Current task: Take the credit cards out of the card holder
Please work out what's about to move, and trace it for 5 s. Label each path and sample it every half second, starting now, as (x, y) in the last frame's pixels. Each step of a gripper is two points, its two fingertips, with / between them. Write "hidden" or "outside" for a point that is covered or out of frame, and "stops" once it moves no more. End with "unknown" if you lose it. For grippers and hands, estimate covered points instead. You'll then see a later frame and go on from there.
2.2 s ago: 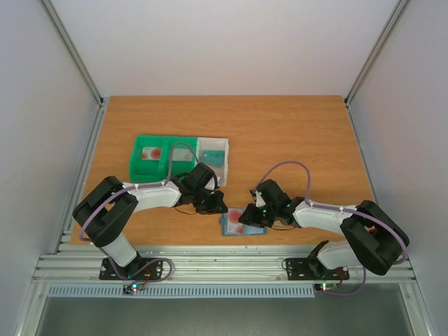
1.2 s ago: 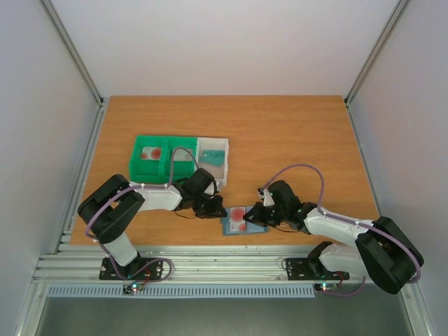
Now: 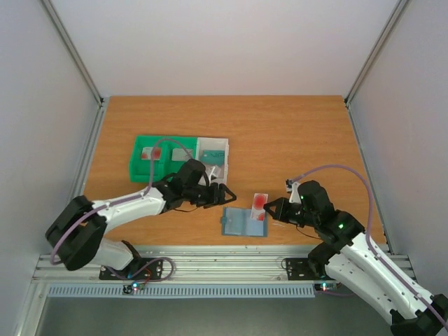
white card with red circles: (259, 207) (255, 188) (254, 194) (247, 205) (236, 220) (235, 225) (235, 223) (234, 201) (232, 174) (231, 176) (226, 171)
robot's left gripper: (227, 201)/(237, 199) (246, 195)/(249, 192) (250, 192)/(250, 192) (241, 206)/(241, 206) (228, 222)/(228, 222) (227, 226)/(227, 226) (227, 218)/(228, 221) (212, 194)/(219, 198) (213, 189)/(221, 187) (220, 184)/(220, 184) (219, 178)/(219, 178)
robot's right gripper: (264, 208)/(264, 208) (261, 193)/(261, 193) (262, 196)/(264, 195) (269, 203)/(275, 197) (252, 215)/(255, 207) (242, 215)/(243, 211) (241, 212)/(241, 212) (241, 188)/(241, 188) (245, 169)/(245, 169) (244, 173)/(244, 173) (243, 182)/(247, 180)

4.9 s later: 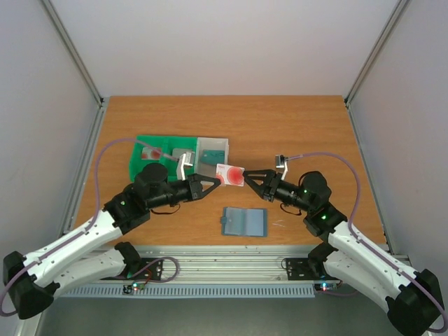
white card with red circles: (230, 175) (207, 155) (174, 156) (154, 155) (152, 152) (151, 150) (151, 149) (151, 150) (152, 151) hidden (152, 151)
robot's left gripper: (220, 182)/(220, 182) (199, 161)/(199, 161) (169, 161)/(169, 161) (144, 158)/(144, 158) (144, 153)/(144, 153) (148, 147)/(148, 147) (146, 147)/(148, 146) (141, 145)/(150, 139) (146, 149)/(158, 141) (172, 166)/(183, 163) (207, 195)/(220, 193)
robot's right gripper: (242, 179)/(245, 178) (248, 193)/(256, 187) (249, 198)/(259, 190) (249, 200)/(259, 191) (250, 199)/(259, 189) (248, 197)/(259, 187) (247, 197)/(260, 188) (249, 201)/(263, 194) (254, 207)/(265, 203) (252, 215)/(257, 214) (261, 225)/(266, 224)

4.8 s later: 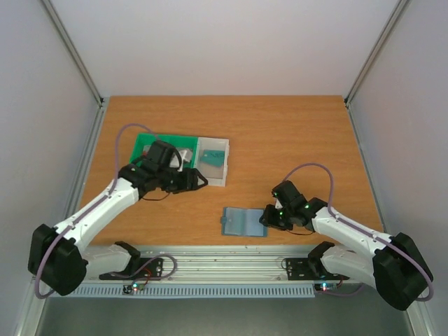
robot's left gripper: (196, 184)/(208, 183) (223, 205)/(236, 204) (228, 208)/(239, 206) (237, 215)/(247, 213) (246, 218)/(254, 215) (234, 214)/(240, 212) (249, 219)/(254, 217) (245, 219)/(253, 216) (232, 219)/(240, 217) (225, 222)/(234, 220) (214, 228)/(224, 227)
robot's right gripper: (259, 223)/(265, 222) (259, 224)/(263, 223) (256, 223)/(260, 222) (255, 223)/(259, 222) (259, 223)/(264, 222) (240, 226)/(244, 223) (236, 224)/(240, 221) (239, 224)/(243, 221) (239, 224)/(243, 221) (236, 225)/(240, 223) (236, 225)/(239, 224)

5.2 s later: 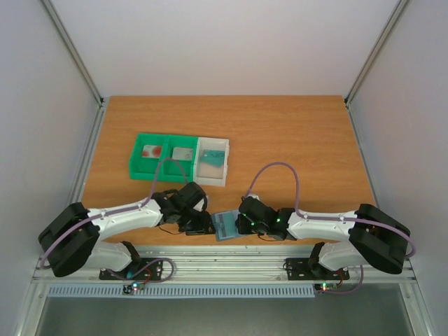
robot's left gripper: (208, 233)/(216, 233) (217, 231)/(226, 228) (223, 231)/(232, 227) (221, 232)/(231, 227) (221, 233)/(231, 228) (220, 233)/(231, 227) (223, 234)/(233, 228) (224, 233)/(233, 227) (224, 232)/(230, 229) (221, 227)/(226, 225) (226, 226)/(230, 224)

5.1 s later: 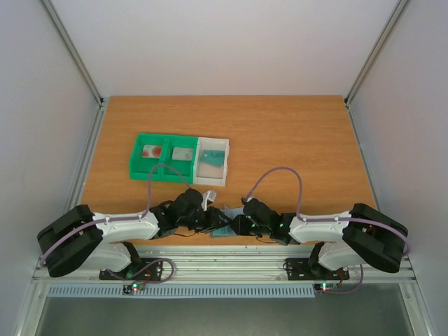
teal VIP card: (223, 223) (224, 223) (225, 223) (237, 221) (238, 222) (237, 221) (234, 221) (233, 220) (228, 219) (222, 218) (217, 207)
robot's left gripper: (228, 225)/(232, 223) (236, 223)/(236, 223) (234, 223)/(234, 223) (226, 223)/(226, 223) (220, 216)/(226, 215) (230, 218)/(237, 217) (225, 220)/(233, 217) (230, 221)/(232, 220) (229, 220)/(229, 220) (221, 218)/(221, 218) (208, 210)/(208, 210)
robot's right gripper: (230, 228)/(233, 227) (234, 228)/(238, 227) (238, 228)/(242, 227) (245, 222)/(251, 219) (246, 224)/(250, 222) (246, 227)/(249, 226) (244, 226)/(246, 225) (244, 226)/(246, 225) (244, 226)/(246, 225) (245, 226)/(246, 225) (247, 222)/(250, 221)

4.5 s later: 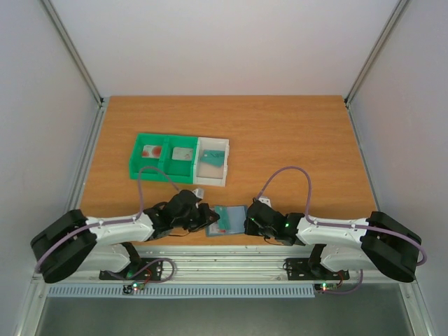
teal VIP card: (222, 218) (216, 206) (215, 195) (222, 195) (230, 204) (223, 217) (218, 213) (214, 188) (211, 162) (212, 153) (215, 152)
robot's left gripper: (220, 217)/(220, 217) (208, 209)/(208, 209) (211, 196)/(211, 196) (213, 193)/(213, 193) (209, 205)/(211, 205) (212, 221)/(212, 221) (208, 215)/(208, 215) (199, 196)/(199, 196) (202, 162)/(202, 162) (208, 154)/(208, 154) (211, 149)/(213, 148)
robot's right gripper: (245, 226)/(246, 225) (245, 220)/(249, 219) (226, 211)/(236, 206) (222, 204)/(223, 203) (238, 218)/(238, 218) (233, 231)/(233, 231) (237, 233)/(241, 222) (239, 232)/(251, 212) (245, 228)/(259, 209) (243, 227)/(259, 209) (241, 226)/(258, 208)

